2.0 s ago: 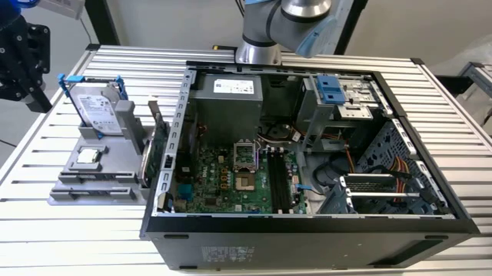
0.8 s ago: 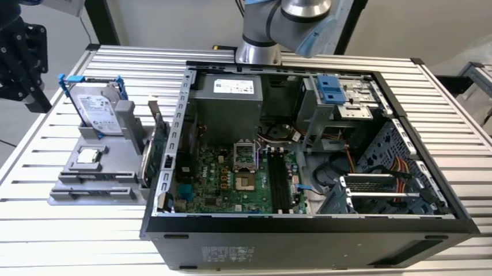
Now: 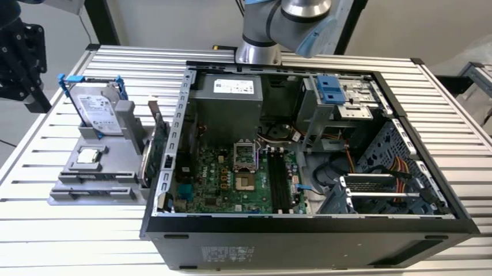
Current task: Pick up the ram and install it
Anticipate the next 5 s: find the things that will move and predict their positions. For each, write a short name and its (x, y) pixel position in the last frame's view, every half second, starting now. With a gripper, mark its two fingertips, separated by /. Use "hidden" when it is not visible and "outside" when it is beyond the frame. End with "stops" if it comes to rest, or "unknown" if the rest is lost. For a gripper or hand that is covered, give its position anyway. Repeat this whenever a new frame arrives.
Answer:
gripper: (42, 109)/(42, 109) (42, 109)/(42, 109) (42, 109)/(42, 109) (42, 109)/(42, 109) (45, 110)/(45, 110) (46, 111)/(46, 111) (46, 112)/(46, 112) (46, 112)/(46, 112) (46, 112)/(46, 112) (54, 85)/(27, 129) (54, 85)/(27, 129)

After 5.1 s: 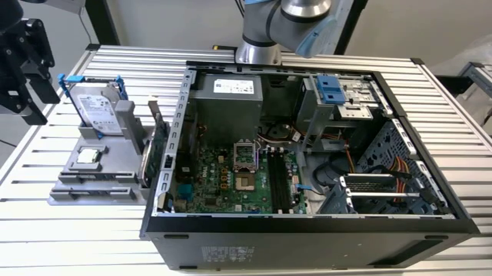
gripper: (54, 85)/(27, 129) (54, 85)/(27, 129) (55, 85)/(27, 129) (56, 87)/(28, 131) (57, 87)/(28, 131) (57, 88)/(29, 132) (58, 89)/(29, 133) (59, 90)/(31, 134) (60, 92)/(32, 135) stops

